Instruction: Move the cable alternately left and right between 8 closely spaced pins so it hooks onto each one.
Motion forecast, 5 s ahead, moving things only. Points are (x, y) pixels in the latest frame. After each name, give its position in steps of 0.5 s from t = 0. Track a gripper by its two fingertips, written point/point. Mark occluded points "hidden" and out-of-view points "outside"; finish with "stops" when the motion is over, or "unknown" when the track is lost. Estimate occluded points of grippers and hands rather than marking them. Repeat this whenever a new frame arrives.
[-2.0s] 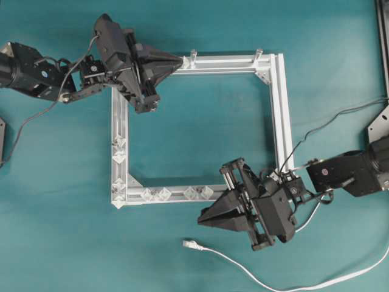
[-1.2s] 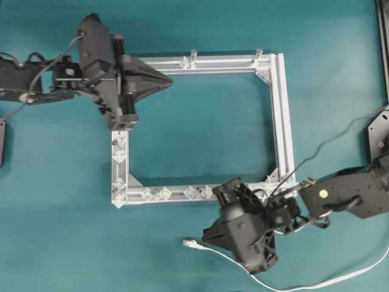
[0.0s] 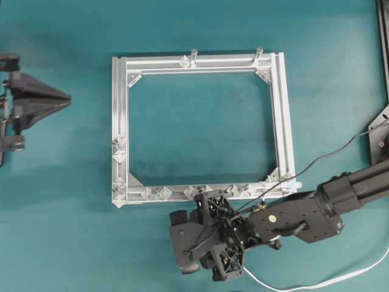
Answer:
white cable: (313, 255) (313, 254) (320, 248) (326, 241) (331, 236) (330, 236) (328, 234) (326, 232) (325, 230) (323, 223) (318, 217)
left gripper: (71, 97)/(71, 102) (46, 101)/(46, 106) (45, 101)/(45, 106) stops
right gripper: (205, 255)/(198, 234) (202, 247)/(201, 244) (224, 240)/(224, 236) (246, 232)/(248, 229) (264, 226)/(267, 223) (263, 224)/(266, 221) (263, 209)/(267, 207) (263, 195)/(267, 193) (264, 188)/(267, 186) (265, 166)/(269, 165) (252, 156)/(255, 154)

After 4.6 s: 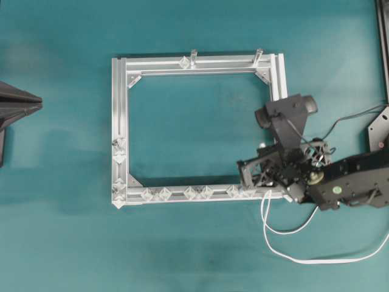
white cable: (322, 221) (317, 216) (312, 211) (310, 211) (313, 215) (315, 217) (315, 217) (315, 217) (315, 217) (314, 216) (312, 215)
right gripper: (266, 162)/(269, 161) (248, 155)/(252, 153) (231, 147)/(235, 146) (219, 154)/(223, 152) (220, 175)/(224, 173) (219, 192)/(223, 190) (219, 201)/(223, 200) (221, 202)/(224, 200) (221, 212)/(224, 211) (220, 225)/(224, 223) (217, 235)/(221, 233)

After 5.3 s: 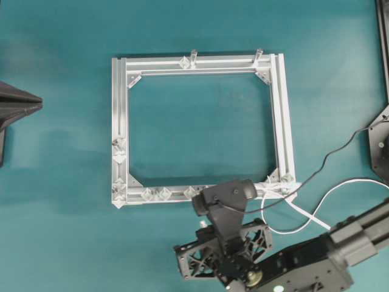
white cable: (309, 215) (303, 213) (300, 211) (297, 208) (298, 206) (297, 205) (296, 204) (294, 202) (289, 199) (284, 197) (280, 196)
right gripper: (208, 240)/(211, 238) (187, 237)/(191, 235) (178, 231)/(182, 230) (174, 215)/(177, 213) (168, 195)/(172, 193) (167, 187)/(171, 185) (166, 179)/(169, 177) (161, 169)/(165, 167) (154, 155)/(157, 154) (143, 144)/(147, 142) (131, 144)/(135, 142)

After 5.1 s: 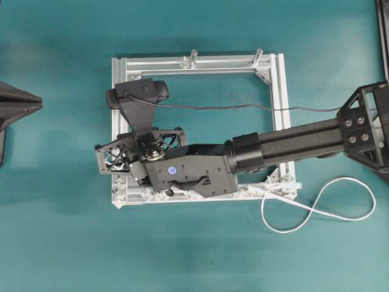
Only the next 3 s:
white cable: (279, 196) (281, 200) (280, 201) (280, 201) (279, 202) (275, 203) (273, 203)
right gripper: (129, 144)/(132, 142) (131, 175)/(134, 173) (128, 191)/(132, 189) (128, 194)/(131, 192) (129, 201)/(133, 199) (134, 215)/(137, 214) (135, 220)/(139, 218)

